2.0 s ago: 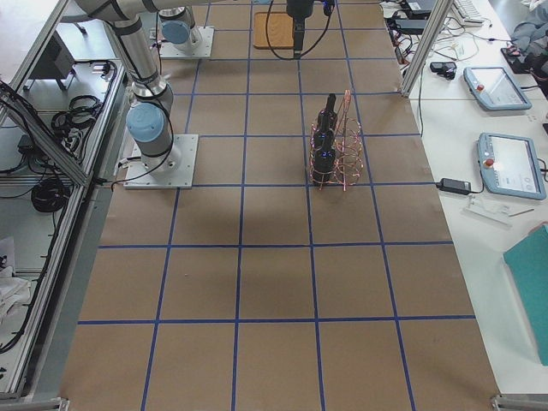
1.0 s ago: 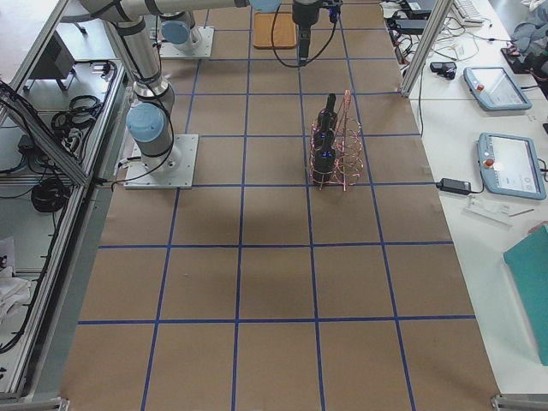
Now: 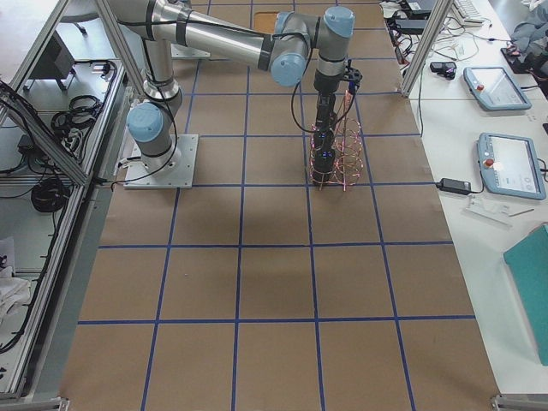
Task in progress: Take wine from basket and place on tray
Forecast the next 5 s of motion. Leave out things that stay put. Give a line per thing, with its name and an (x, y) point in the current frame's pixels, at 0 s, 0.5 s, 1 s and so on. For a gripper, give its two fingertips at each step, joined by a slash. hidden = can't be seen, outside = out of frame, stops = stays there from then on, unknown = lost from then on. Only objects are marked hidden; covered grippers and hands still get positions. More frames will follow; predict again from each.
dark wine bottle: (325, 132) (325, 133) (325, 133) (314, 118) (300, 97) (286, 76) (277, 58) (277, 52) (282, 56) stops
robot's right gripper: (322, 110)/(320, 127) (329, 112)/(327, 128) (327, 117)/(327, 129) (327, 120)/(327, 126) (331, 95)/(332, 101) (299, 53)/(298, 59) (279, 28)/(276, 32) (283, 30)/(279, 34) (284, 36)/(281, 40) (291, 32)/(285, 40) (304, 30)/(298, 45)

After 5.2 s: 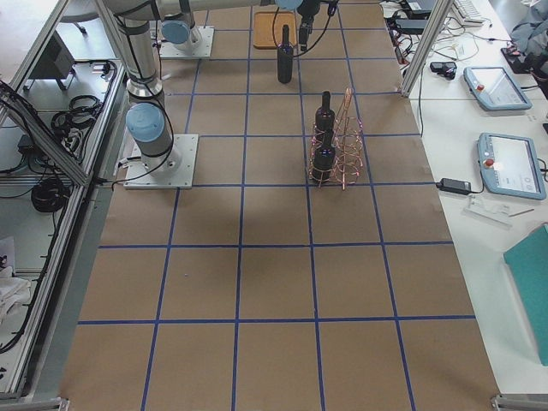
dark wine bottle: (285, 58) (285, 58) (285, 58) (285, 58) (285, 58) (285, 58) (285, 58) (285, 58) (290, 41) (291, 24) (285, 8)
robot's left gripper: outside outside (295, 9)/(294, 20) (291, 26)/(288, 37) (290, 32)/(288, 42) (290, 37)/(288, 44) (288, 37)/(287, 43) (288, 38)/(287, 43) (290, 30)/(290, 34) outside/(295, 2) outside
robot's right gripper: (309, 37)/(304, 52) (298, 39)/(295, 56) (295, 47)/(292, 63) stops

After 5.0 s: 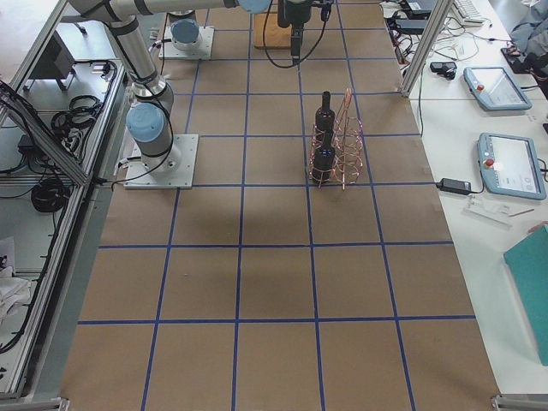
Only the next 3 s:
dark wine bottle: (284, 7) (280, 9) (276, 10) stops

